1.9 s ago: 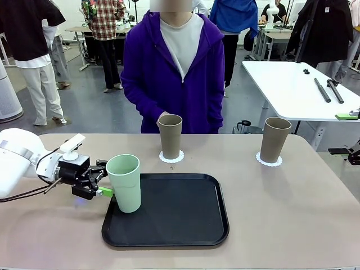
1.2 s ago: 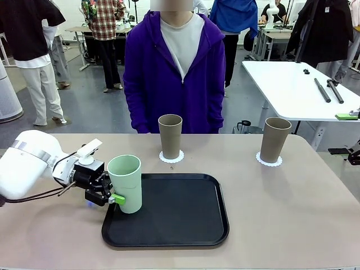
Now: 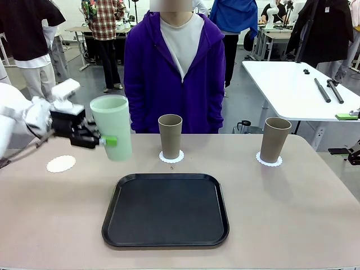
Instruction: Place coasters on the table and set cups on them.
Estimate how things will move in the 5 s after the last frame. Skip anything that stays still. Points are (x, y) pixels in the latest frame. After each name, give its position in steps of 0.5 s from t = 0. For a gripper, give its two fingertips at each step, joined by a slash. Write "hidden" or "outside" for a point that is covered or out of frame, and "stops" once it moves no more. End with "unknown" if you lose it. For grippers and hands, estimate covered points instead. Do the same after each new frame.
light green cup: (112, 128) (107, 104) (95, 110) (57, 114) (42, 111) (43, 112) (44, 118) (44, 131) (49, 142) (51, 144) (52, 143)
robot's left gripper: (120, 148)/(129, 133) (115, 118)/(122, 106) (105, 123)/(110, 112) (65, 123)/(66, 113) (53, 120)/(52, 111) (53, 121)/(52, 112) (54, 129)/(56, 118) (53, 141)/(56, 130) (57, 150)/(60, 140) (59, 153)/(61, 143) (59, 153)/(62, 142)

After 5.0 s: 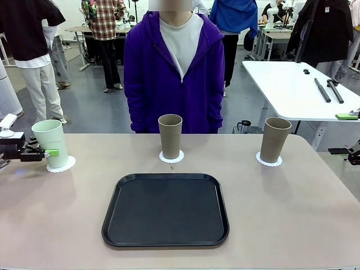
robot's left gripper: (59, 153)/(62, 142) (58, 153)/(62, 142) (53, 154)/(57, 143) (47, 162)/(53, 150) (35, 165)/(40, 152) (4, 155)/(9, 141) outside outside outside outside outside

